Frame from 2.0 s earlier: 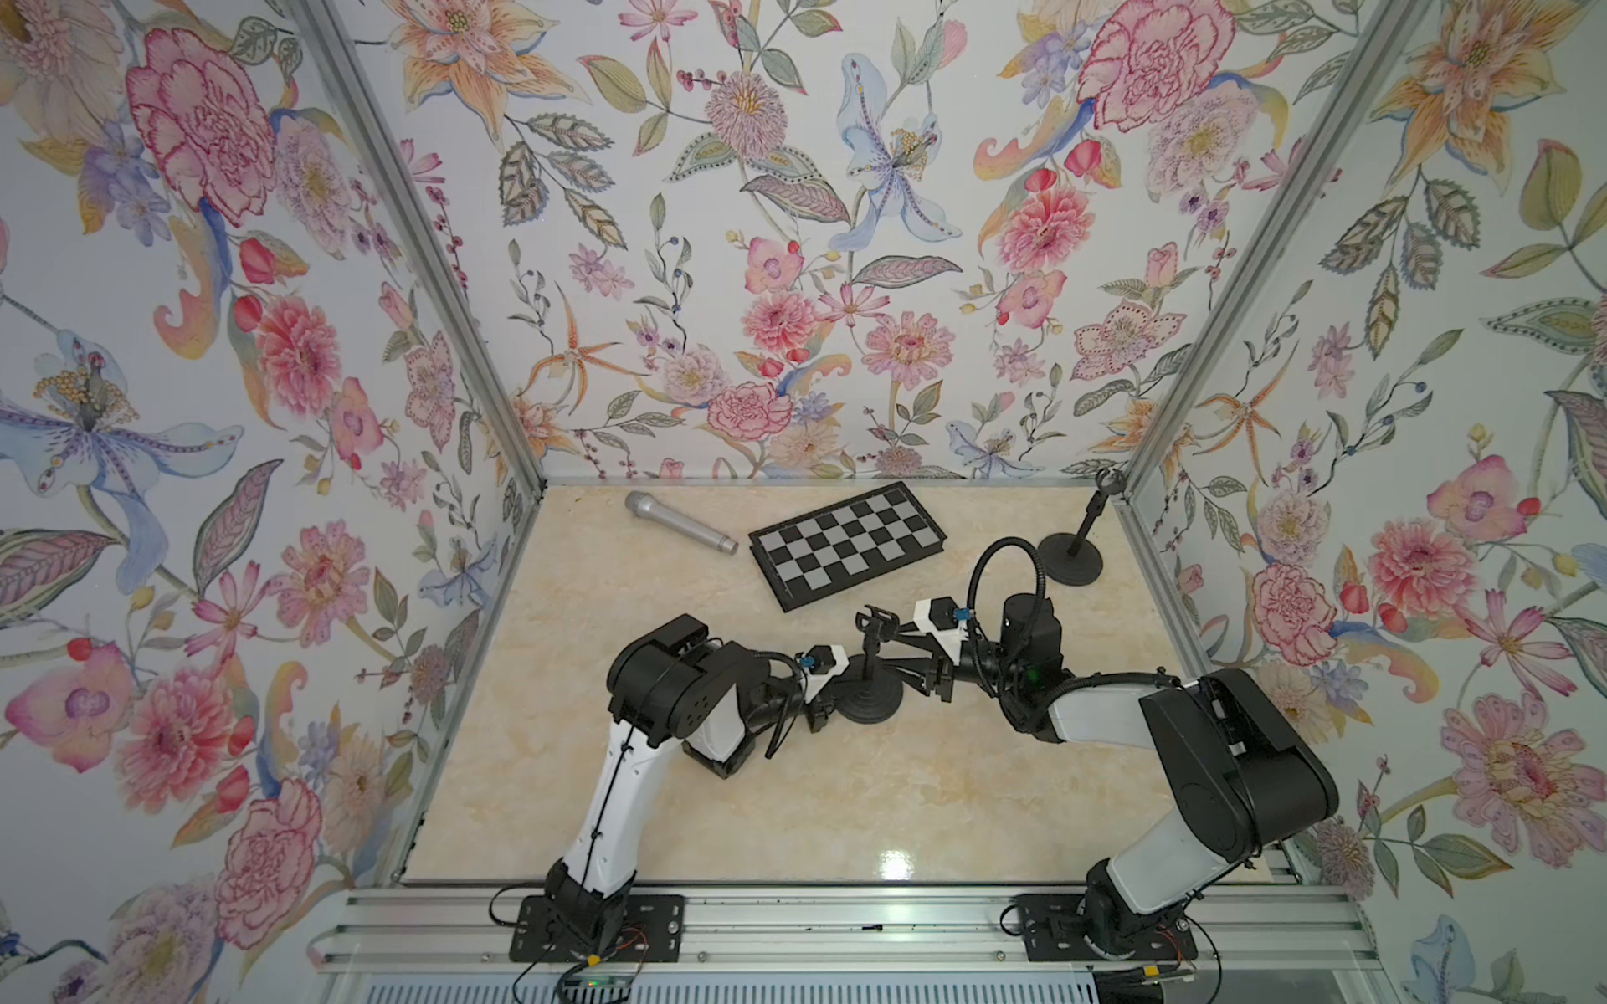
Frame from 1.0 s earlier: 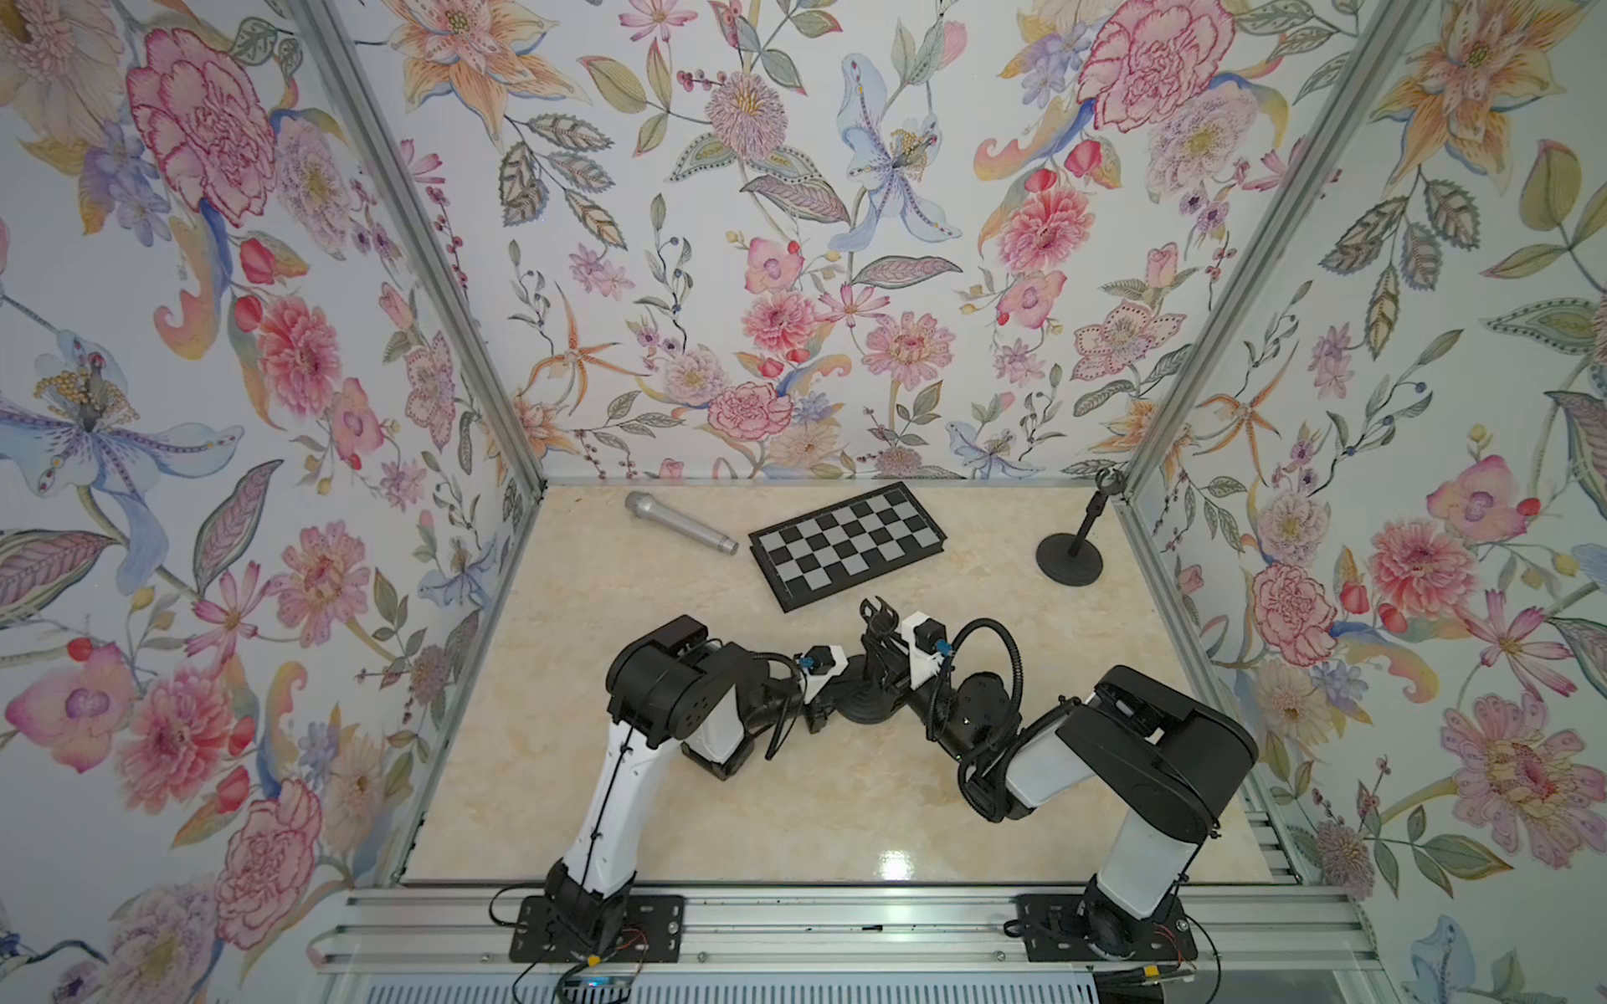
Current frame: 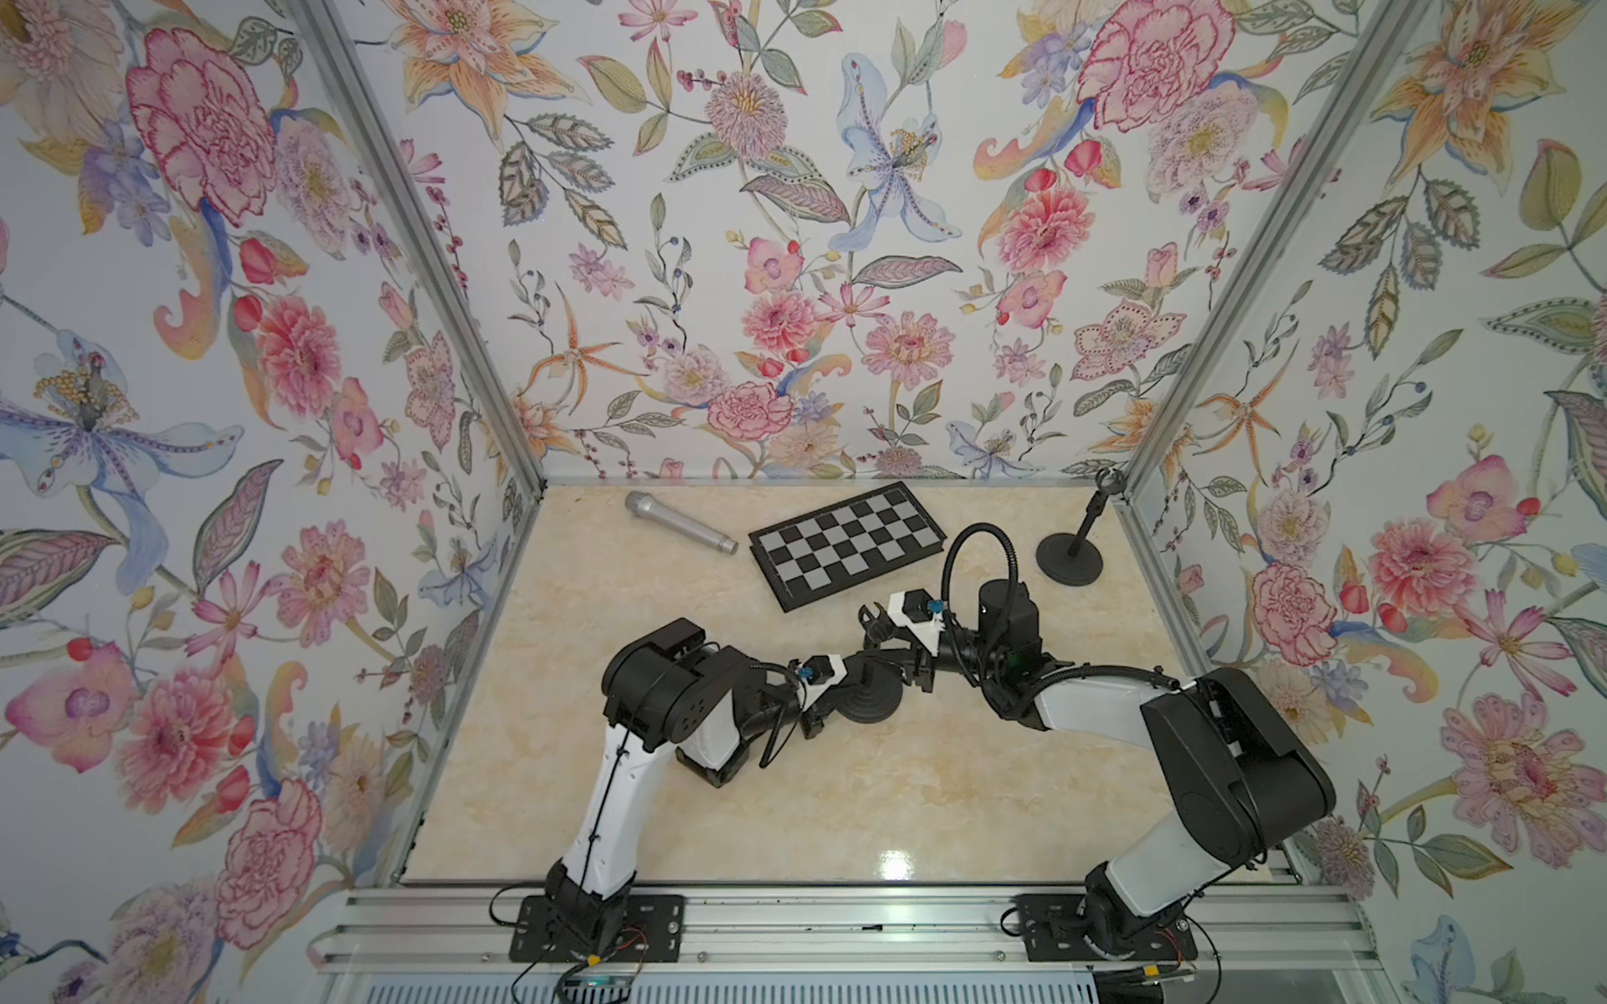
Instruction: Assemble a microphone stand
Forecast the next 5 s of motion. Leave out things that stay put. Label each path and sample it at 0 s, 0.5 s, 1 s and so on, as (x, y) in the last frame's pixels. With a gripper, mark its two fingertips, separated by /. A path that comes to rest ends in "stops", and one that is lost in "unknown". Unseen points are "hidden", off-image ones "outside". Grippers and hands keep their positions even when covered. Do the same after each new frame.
black pole with microphone clip: (871, 643) (869, 638) (861, 639) (842, 653) stops
robot's right gripper: (858, 653)/(864, 627) (851, 626)/(862, 618) (851, 626)/(864, 620) (826, 645)/(838, 638) (838, 691)/(852, 663) (858, 673)/(865, 643) (836, 650)/(840, 640) (835, 649)/(847, 643) (851, 659)/(862, 628) (841, 652)/(843, 640) (838, 651)/(851, 646)

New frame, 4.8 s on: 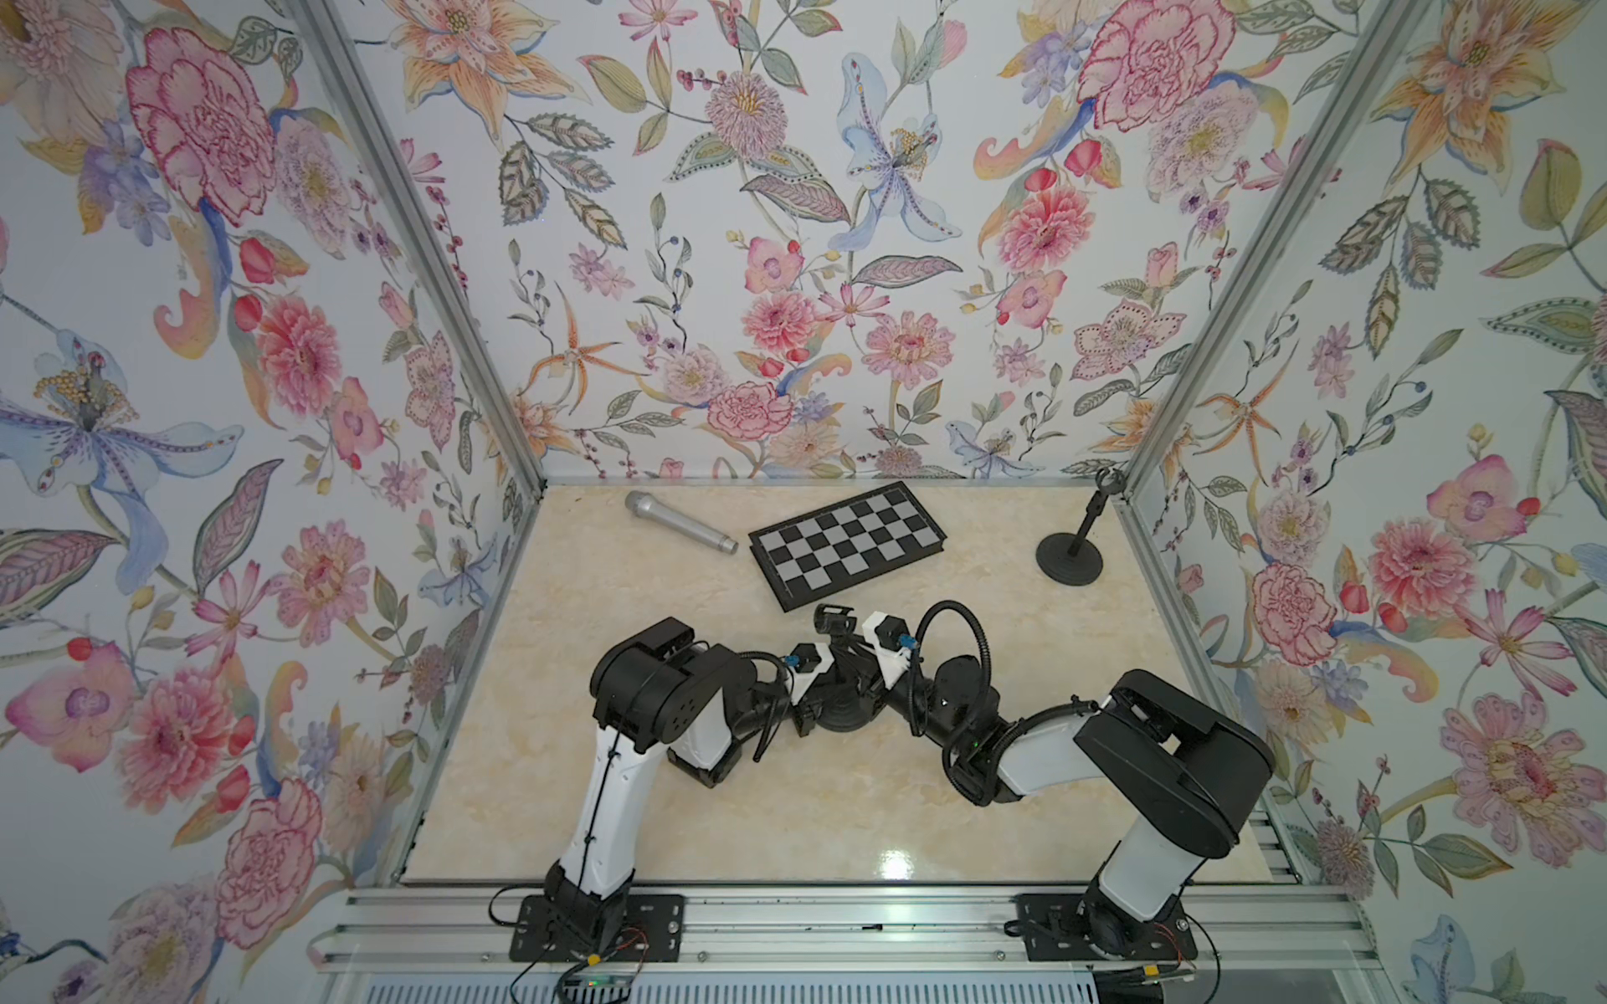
robot's right gripper: (832, 647)/(841, 637) (839, 674)/(858, 657) (838, 648)/(846, 625) (839, 644)/(846, 637) (832, 655)/(851, 645) (859, 669)/(869, 635) (847, 662)/(848, 648) (836, 648)/(848, 640) (843, 659)/(851, 641) stops

